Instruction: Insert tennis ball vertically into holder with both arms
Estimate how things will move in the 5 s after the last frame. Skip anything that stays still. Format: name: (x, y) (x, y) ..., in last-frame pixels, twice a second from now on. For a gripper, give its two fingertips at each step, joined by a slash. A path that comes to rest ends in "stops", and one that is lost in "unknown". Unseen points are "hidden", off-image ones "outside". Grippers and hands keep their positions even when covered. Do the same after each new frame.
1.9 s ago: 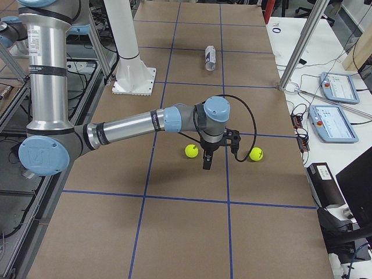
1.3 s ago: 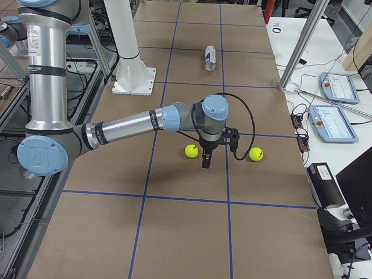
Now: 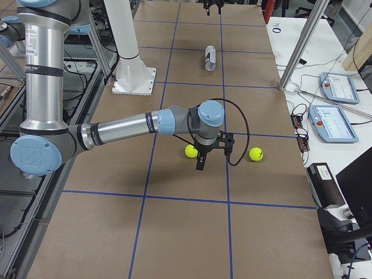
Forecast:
robot's left gripper: (219, 17)/(209, 18) (217, 37)/(205, 37) (217, 49)/(204, 49) (218, 56)/(206, 57) (216, 60)/(203, 62) (215, 62)/(203, 63) (216, 63)/(204, 64) (217, 64)/(205, 65) (217, 64)/(205, 65) stops

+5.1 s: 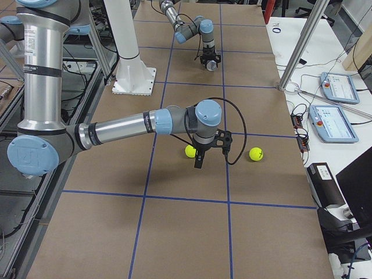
clear tennis ball can: (210, 59) (212, 58) (212, 59) (212, 61) (211, 64) (207, 67) (203, 69) stops
robot's left gripper: (217, 67)/(206, 68) (217, 65)/(207, 66) (221, 59)/(210, 63) (223, 53)/(211, 57) (221, 52)/(210, 55) (215, 53)/(204, 56) (211, 56)/(201, 59) stops
robot's right gripper: (201, 146)/(198, 165) (201, 145)/(198, 164) (202, 143)/(200, 162) (203, 140)/(202, 158) (205, 138)/(206, 156) (207, 134)/(209, 153) (206, 130)/(208, 148) (198, 132)/(198, 147) (193, 139)/(193, 153) (191, 140)/(192, 154) (191, 144)/(192, 156)

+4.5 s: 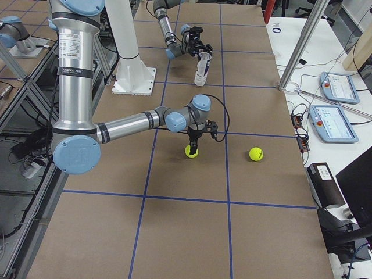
yellow tennis ball: (191, 151) (192, 151) (193, 146) (199, 128) (202, 105) (205, 79) (207, 54) (205, 50) (204, 47) (203, 49) (202, 51)
robot's right gripper: (191, 140)/(192, 154) (191, 144)/(192, 156) (192, 144)/(192, 153) (198, 125)/(198, 135) (207, 97)/(206, 107) (210, 67)/(208, 77) (208, 48)/(205, 58) (206, 42)/(203, 51) (204, 42)/(201, 51) (203, 44)/(200, 53) (203, 46)/(200, 55)

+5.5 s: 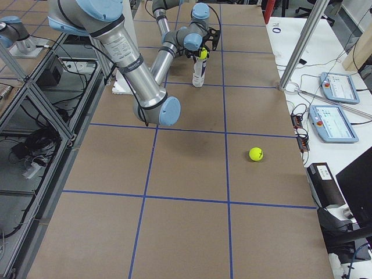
yellow tennis ball: (202, 54) (200, 64) (199, 74) (198, 83) (198, 83) hidden hidden hidden (198, 83) stops
yellow tennis ball: (256, 154) (256, 154) (256, 154) (256, 154) (256, 154) (256, 154) (256, 154) (256, 154) (256, 153) (257, 148) (258, 143)
robot's right gripper: (203, 47)/(199, 56) (203, 44)/(198, 57) (203, 45)/(199, 57) (208, 53)/(203, 66) (214, 64)/(209, 78) (223, 80)/(219, 94) (235, 99)/(232, 113) (250, 127)/(249, 140) (255, 143)/(255, 155) (254, 148)/(256, 159) (256, 149)/(257, 157)

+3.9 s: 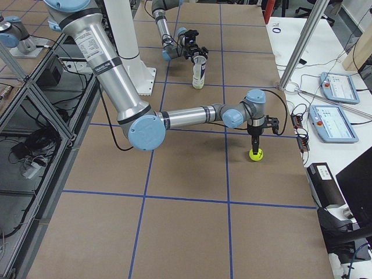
yellow tennis ball: (256, 154) (257, 149) (258, 144) (257, 135) (238, 102) (221, 73) (207, 53) (203, 51) (202, 57) (200, 65) (199, 73)
robot's right gripper: (255, 142)/(255, 154) (254, 147)/(256, 159) (255, 150)/(256, 158) (257, 133)/(258, 141) (240, 95)/(238, 103) (218, 65)/(214, 73) (207, 49)/(203, 57) (204, 47)/(200, 54) (204, 48)/(200, 56) (204, 50)/(200, 57) (204, 49)/(199, 59)

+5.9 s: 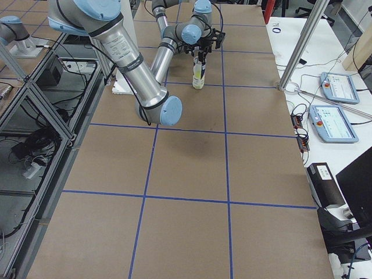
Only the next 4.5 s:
robot's left gripper: (207, 53)/(194, 56) (212, 39)/(201, 44) (225, 29)/(219, 37) (234, 23)/(232, 33) (242, 19)/(241, 28) (237, 11)/(236, 17) (227, 7)/(228, 11) (217, 8)/(220, 11) (211, 7)/(213, 11) (211, 2)/(211, 6)
robot's right gripper: (209, 53)/(203, 64) (215, 64)/(210, 75) (223, 80)/(220, 91) (233, 101)/(231, 113) (237, 119)/(237, 131) (242, 137)/(242, 152) (242, 149)/(243, 166) (237, 157)/(238, 176) (227, 160)/(228, 179) (225, 161)/(226, 179)

